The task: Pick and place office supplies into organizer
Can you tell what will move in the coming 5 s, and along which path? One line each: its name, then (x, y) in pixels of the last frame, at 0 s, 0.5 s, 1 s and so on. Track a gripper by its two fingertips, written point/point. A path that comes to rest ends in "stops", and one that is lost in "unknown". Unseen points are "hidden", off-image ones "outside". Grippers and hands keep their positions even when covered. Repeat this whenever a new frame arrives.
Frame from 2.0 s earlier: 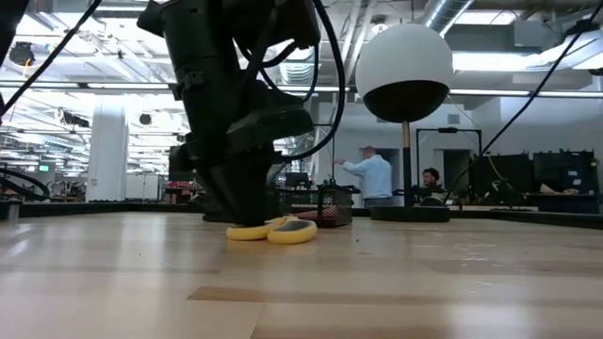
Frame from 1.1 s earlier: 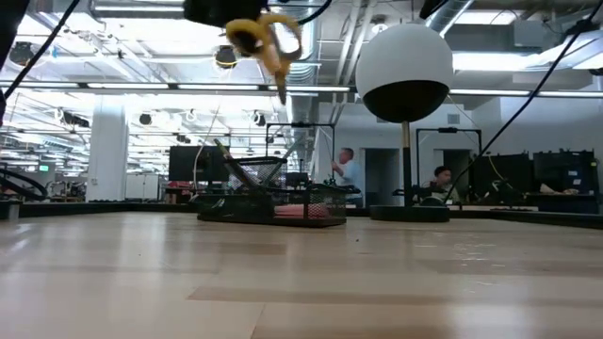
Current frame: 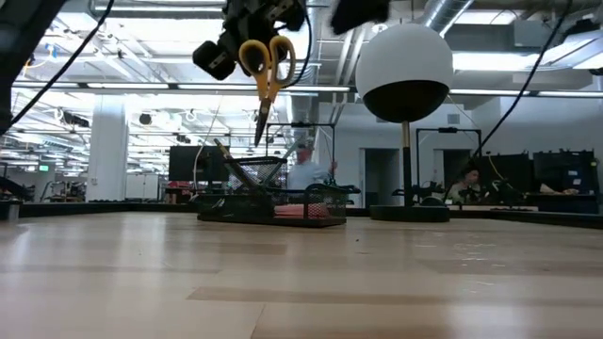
yellow-handled scissors: (267, 79) (236, 113) (250, 115) (252, 110) (253, 106) (253, 128) (275, 227) stops
black mesh desk organizer: (270, 198) (253, 198) (240, 197) stops
robot's left gripper: (250, 72)/(250, 71) (215, 104)/(216, 104) (235, 110)/(235, 109) (235, 98)/(236, 98) (236, 98)/(238, 97) (231, 112)/(238, 108) (225, 129)/(239, 122) (234, 129)/(244, 121) (209, 90)/(227, 81) (208, 185)/(230, 181) (241, 203)/(263, 197)
robot's right gripper: (336, 27)/(338, 33) (264, 81)/(272, 86) (310, 16)/(319, 20) outside outside outside outside (366, 47)/(375, 44) (437, 48)/(444, 45) (429, 45)/(435, 40) (433, 65)/(437, 58)

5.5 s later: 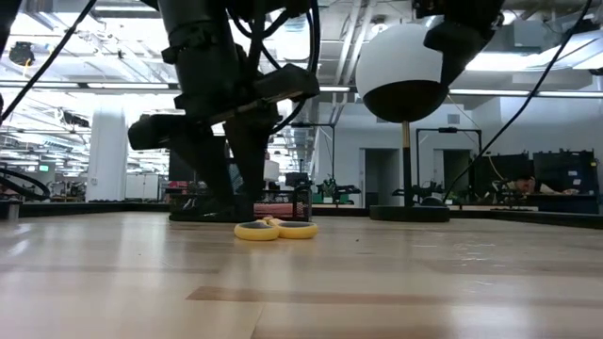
yellow-handled scissors: (275, 229) (281, 229) (286, 229) (290, 228) (293, 229) (296, 231) (275, 230) (253, 229) (238, 170) (236, 80) (262, 52)
robot's left gripper: (229, 205)/(251, 200) (216, 230)/(239, 226) (240, 220)/(264, 213) (227, 228)/(251, 223) (223, 227)/(243, 226) (261, 209)/(274, 207) (254, 238)/(283, 234) (211, 235)/(223, 237) (198, 227)/(198, 227) (217, 84)/(217, 84) (239, 68)/(240, 68)
robot's right gripper: (444, 85)/(449, 81) (446, 88)/(451, 84) (440, 87)/(445, 83) (439, 87)/(445, 83) (436, 86)/(442, 83) (436, 86)/(442, 83) (436, 86)/(442, 83) (436, 86)/(442, 83) (436, 86)/(441, 82) (433, 82)/(439, 78) (432, 81)/(438, 77)

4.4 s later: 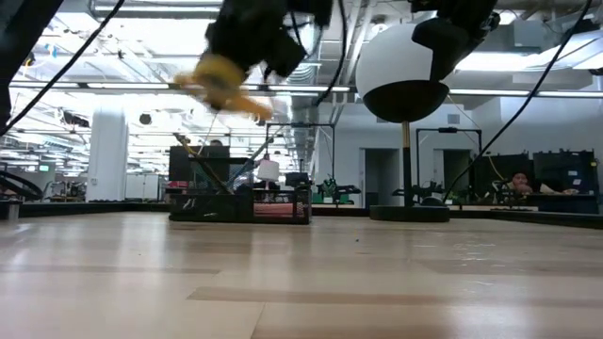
yellow-handled scissors: (228, 90) (262, 50) (264, 51) (273, 32) (276, 26) (279, 20) (279, 21) (282, 23) (282, 24) (287, 20) (293, 26)
robot's left gripper: (197, 115)/(197, 115) (239, 67)/(239, 67) (241, 69)/(241, 69) (257, 50)/(258, 50) (259, 47)/(259, 47) (263, 41)/(263, 41) (265, 41)/(265, 41) (268, 42)/(268, 41) (267, 42)/(267, 42) (273, 39)/(274, 38) (274, 36)/(274, 36)
robot's right gripper: (434, 82)/(439, 78) (432, 81)/(438, 77) (417, 69)/(422, 67) (351, 3)/(353, 10) outside outside outside outside (279, 0)/outside (281, 8)/outside outside

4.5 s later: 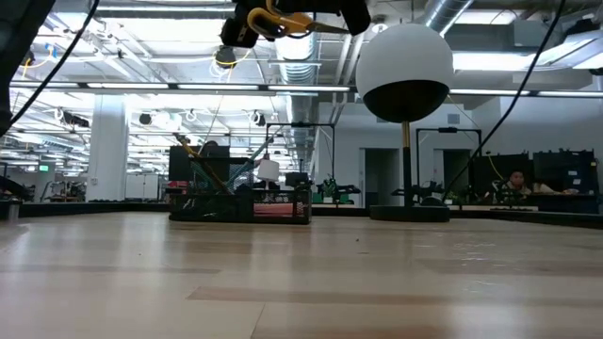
yellow-handled scissors: (287, 20) (293, 26) (299, 33) hidden hidden (225, 45) (219, 73) (212, 101) (210, 126) (215, 147) (228, 153)
black mesh desk organizer: (238, 197) (238, 197) (238, 197) (238, 197) (238, 197) (239, 197) (241, 197) (243, 197) (249, 197) (260, 197) (263, 197)
robot's left gripper: (273, 39)/(274, 38) (274, 36)/(274, 36) (286, 38)/(291, 29) outside outside outside outside outside outside outside outside
robot's right gripper: (281, 8)/outside outside (278, 9)/(278, 7) outside outside (230, 17)/(230, 19) (219, 54)/(220, 56) (209, 69)/(210, 70) (206, 106)/(208, 106) (208, 123)/(210, 125) (205, 118)/(212, 122)

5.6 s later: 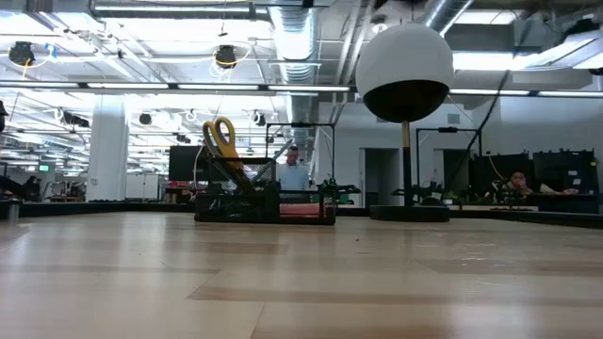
robot's left gripper: outside outside outside outside (152, 3)/outside outside (161, 35)/(156, 25) (154, 113)/(153, 103) (151, 126)/(151, 117) stops
robot's right gripper: outside outside outside outside (470, 10)/(460, 25) (478, 30)/(469, 43) (466, 49)/(461, 62) stops

